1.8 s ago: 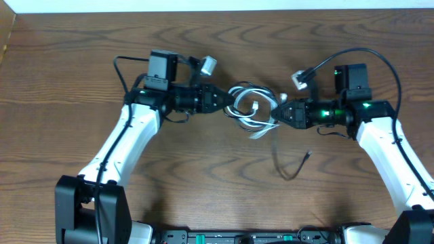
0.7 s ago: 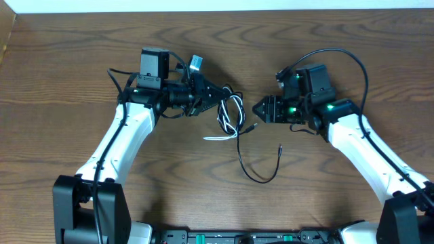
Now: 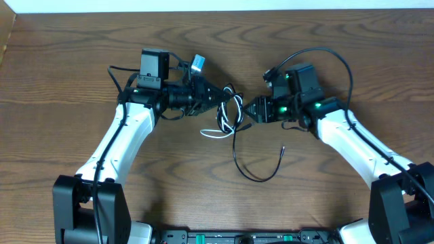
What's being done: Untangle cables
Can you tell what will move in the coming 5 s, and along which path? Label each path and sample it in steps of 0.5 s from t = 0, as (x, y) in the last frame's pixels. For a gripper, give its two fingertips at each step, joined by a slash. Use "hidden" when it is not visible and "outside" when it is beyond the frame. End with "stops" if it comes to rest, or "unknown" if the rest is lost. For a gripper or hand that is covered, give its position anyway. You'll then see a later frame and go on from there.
white cable: (226, 117) (232, 123) (237, 130) (240, 137) (242, 141) (237, 131) (234, 122) (231, 115) (247, 99) (244, 102) (227, 107)
long black cable: (243, 136) (251, 136) (258, 137) (263, 140) (266, 142) (258, 141) (253, 138) (250, 132) (255, 102) (245, 103) (223, 121)
black USB cable: (231, 113) (235, 116) (239, 121) (242, 127) (243, 131) (238, 124) (234, 116) (231, 109) (246, 107) (237, 103) (224, 108)
robot's left gripper: (229, 96)/(229, 96) (231, 100)/(232, 99) (243, 106)/(244, 105) (243, 125)/(244, 125) (232, 137)/(233, 137) (247, 123)/(248, 123) (243, 106)/(244, 106) (245, 95)/(245, 94) (246, 85)/(246, 85) (234, 84)/(234, 84) (234, 91)/(234, 91)
robot's right gripper: (244, 108)/(256, 107) (234, 104)/(243, 95) (241, 94)/(241, 94) (263, 106)/(263, 106) (264, 114)/(270, 114) (262, 115)/(269, 115) (251, 107)/(256, 106) (245, 106)/(256, 104) (258, 105)/(271, 108) (274, 111)/(288, 113) (247, 96)/(260, 95)

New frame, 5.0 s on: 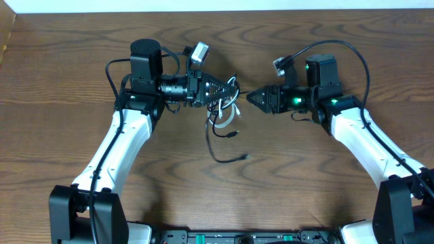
white cable: (227, 107) (225, 109) (225, 109) (238, 109) (270, 110) (264, 101) (261, 110) (252, 118) (252, 119) stops
long black cable: (223, 121) (232, 124) (232, 124) (242, 116) (267, 97) (271, 102) (261, 110) (249, 119) stops
black USB cable: (224, 108) (224, 110) (224, 110) (231, 109) (248, 105) (244, 104) (248, 115) (239, 121) (240, 123) stops
robot's left gripper: (234, 91)/(234, 91) (234, 91)/(234, 91) (234, 91)/(234, 91) (234, 90)/(234, 90) (214, 80)/(214, 79) (184, 76)/(184, 76) (194, 106)/(195, 105) (206, 110)/(217, 106) (234, 117)/(248, 116) (252, 119)/(268, 114) (262, 125)/(273, 118)
robot's right gripper: (247, 96)/(260, 95) (238, 92)/(249, 99) (228, 94)/(237, 98) (250, 108)/(250, 108) (298, 112)/(298, 112) (317, 114)/(317, 114) (299, 112)/(299, 112) (273, 108)/(273, 108) stops

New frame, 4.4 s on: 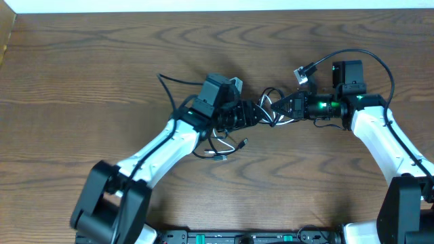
white cable: (252, 121) (253, 121) (254, 122) (257, 123) (265, 125) (265, 123) (257, 128) (242, 142) (238, 146) (242, 133) (243, 122)
long black cable: (250, 121) (250, 122) (251, 122) (255, 122) (261, 124) (263, 119) (259, 123) (251, 139) (248, 142) (244, 128) (242, 118)
black USB cable: (241, 124) (242, 125) (243, 125) (246, 125) (249, 127) (248, 123) (241, 125) (226, 143) (220, 150) (224, 136) (231, 128)
robot's left gripper: (249, 118)/(265, 114) (261, 126)/(274, 118) (265, 120)/(271, 116) (272, 123)/(272, 122) (265, 124)/(266, 123) (259, 112)/(260, 112) (249, 110)/(249, 110) (231, 133)/(232, 132) (237, 133)/(237, 133) (240, 114)/(240, 114) (243, 115)/(243, 115)
robot's right gripper: (272, 106)/(272, 106) (272, 107)/(272, 107) (272, 108)/(272, 108) (273, 108)/(273, 108) (301, 123)/(301, 123) (315, 118)/(315, 118) (283, 114)/(310, 115) (282, 101)/(302, 96) (250, 113)/(270, 104) (236, 113)/(253, 101) (260, 100)/(265, 100)

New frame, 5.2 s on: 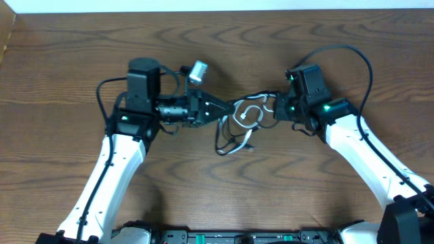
white cable: (243, 121) (229, 115) (192, 134) (208, 111) (215, 102) (209, 104) (210, 107) (219, 114) (223, 116) (224, 115) (273, 121)
long black cable: (244, 120) (235, 119) (205, 120) (221, 106) (232, 106) (231, 110) (239, 104) (265, 89) (280, 79) (290, 73) (338, 66)
black USB cable: (239, 125) (228, 119) (189, 133) (204, 113) (212, 105) (208, 106) (208, 108) (215, 112) (217, 113) (217, 113) (270, 118)
robot's left gripper: (233, 109)/(233, 109) (205, 94)/(205, 93) (186, 85)/(186, 84) (199, 61)/(199, 61) (206, 52)/(206, 52) (206, 53)/(206, 52) (212, 69)/(212, 69) (215, 78)/(215, 77) (214, 88)/(217, 81) (188, 122)/(209, 111) (166, 125)/(193, 117)
robot's right gripper: (276, 105)/(282, 106) (285, 120)/(294, 122) (293, 123)/(312, 127) (271, 107)/(287, 107) (255, 100)/(270, 97) (252, 122)/(266, 118) (267, 122)/(267, 122) (293, 63)/(293, 63) (317, 31)/(317, 31) (325, 25)/(325, 25) outside

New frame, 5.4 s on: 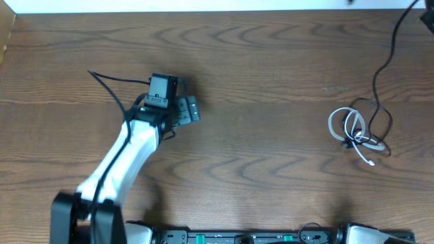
white cable: (353, 131) (324, 118) (300, 108) (299, 107) (299, 107) (299, 107) (296, 107) (291, 107) (278, 109) (261, 112) (257, 113)
long black cable: (383, 75) (336, 74) (302, 74) (315, 77) (327, 79) (340, 81) (344, 81) (344, 80) (350, 70) (372, 65) (404, 88)
black USB cable: (363, 131) (328, 125) (300, 120) (300, 118) (299, 117) (299, 117) (296, 117) (290, 117) (275, 116) (256, 114) (252, 115)
robot's left gripper: (166, 113)/(195, 107) (197, 112)/(226, 110) (213, 115)/(241, 116) (252, 117)/(278, 121) (255, 117)/(279, 120) (260, 115)/(275, 116) (263, 116)/(277, 118) (258, 118)/(259, 118) (220, 114)/(221, 115) (210, 115)/(211, 115) (207, 111)/(209, 111)

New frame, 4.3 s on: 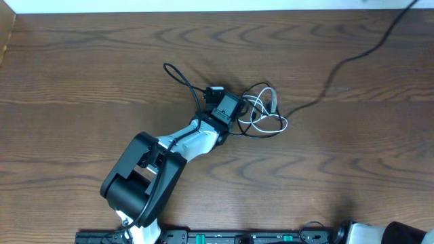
white cable: (262, 112) (259, 113) (255, 114) stops
long black cable: (359, 56) (391, 79) (423, 101) (422, 121) (419, 129) (410, 102) (406, 96) stops
robot's left gripper: (211, 115)/(212, 115) (207, 118)/(208, 118) (198, 102)/(220, 103) (195, 105)/(227, 108) (195, 108)/(227, 111) (195, 108)/(227, 111) (196, 109)/(228, 112) (211, 118)/(241, 123) (188, 122)/(218, 121) stops
robot's right gripper: outside outside outside outside outside (415, 38)/outside (421, 21)/outside (355, 41)/(383, 49) (285, 76)/(295, 77) (263, 104)/(267, 104) (262, 103)/(262, 103)

